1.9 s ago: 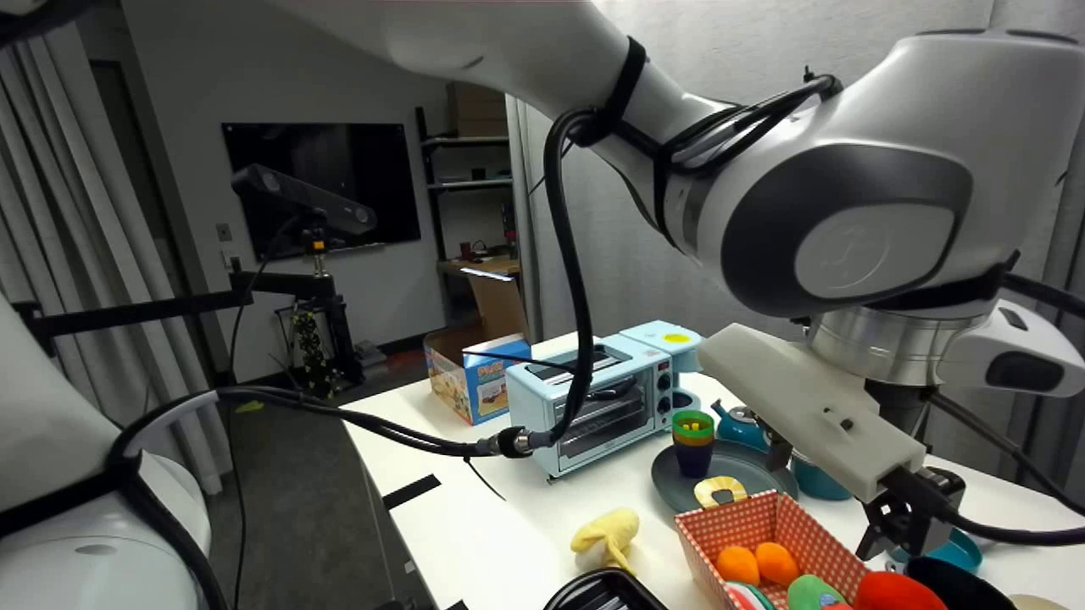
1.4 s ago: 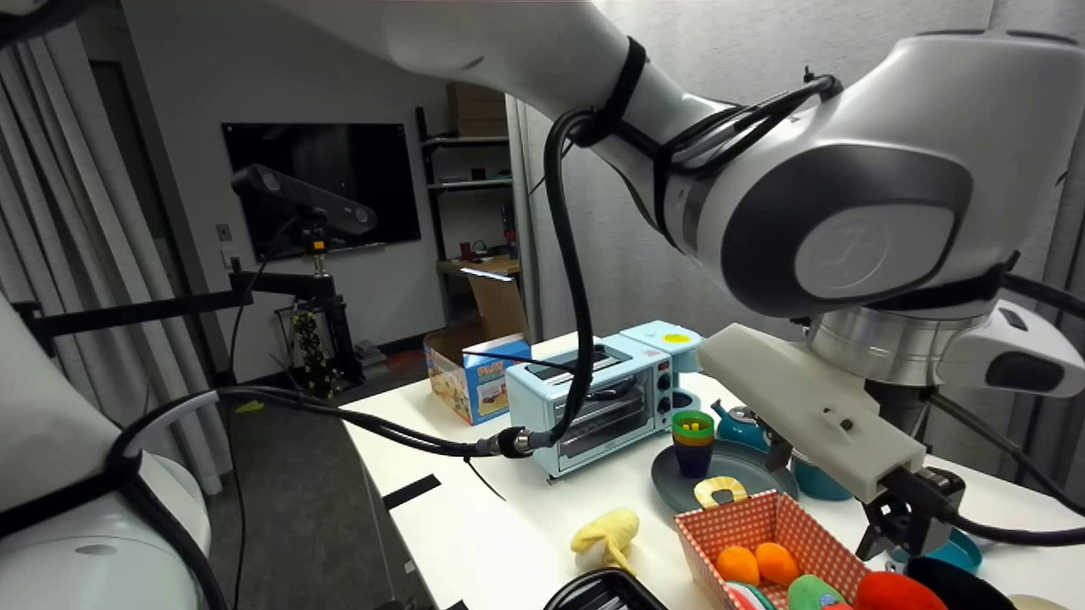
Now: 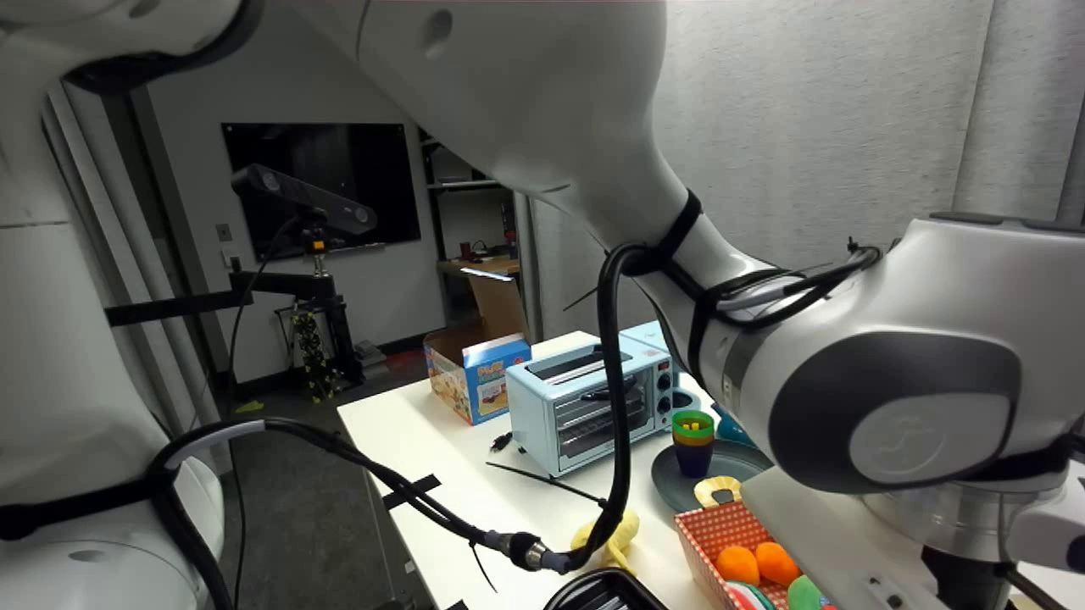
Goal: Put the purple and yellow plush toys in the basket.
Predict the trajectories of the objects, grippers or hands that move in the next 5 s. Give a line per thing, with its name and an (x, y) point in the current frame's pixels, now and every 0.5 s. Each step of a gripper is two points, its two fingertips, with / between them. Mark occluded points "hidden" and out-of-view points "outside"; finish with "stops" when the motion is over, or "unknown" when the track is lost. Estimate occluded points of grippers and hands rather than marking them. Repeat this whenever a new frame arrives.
gripper: outside outside outside outside outside outside outside outside outside/(787, 598) (786, 574)/(760, 554) (793, 599)/(731, 551)

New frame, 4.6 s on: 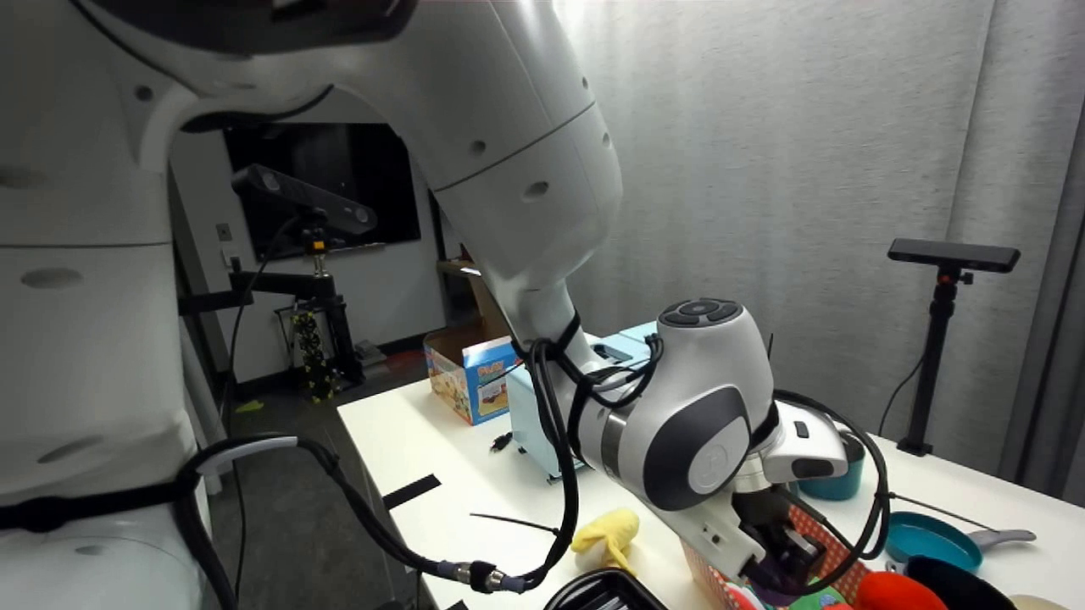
yellow plush banana: (607, 537) (607, 537) (607, 537) (607, 537) (607, 537) (607, 537) (607, 537) (611, 537) (615, 535) (621, 514) (628, 486)
gripper: (788, 584)/(754, 558) (790, 596)/(726, 546) (716, 554)/(663, 512) (648, 544)/(601, 506) (611, 575)/(567, 535) (590, 568)/(547, 532) (592, 556)/(546, 526) (597, 559)/(551, 530) (616, 550)/(570, 523) (612, 554)/(587, 539) (606, 537)/(601, 534)

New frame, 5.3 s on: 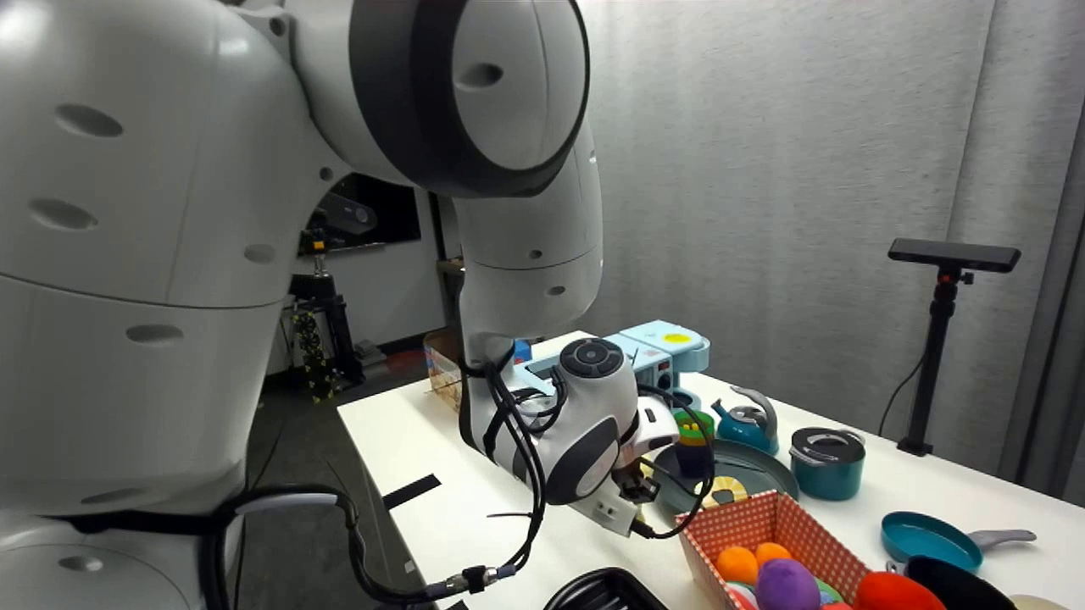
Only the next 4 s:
yellow plush banana: (632, 468) (700, 476) (767, 483) (821, 494) (821, 516) (822, 538) (822, 552) stops
gripper: (623, 500)/(618, 497) (692, 450)/(686, 447) (766, 468)/(758, 465) (828, 533)/(782, 512) (847, 559)/(768, 524) (845, 549)/(767, 516) (799, 492)/(732, 464) (772, 465)/(708, 438) (769, 464)/(705, 436)

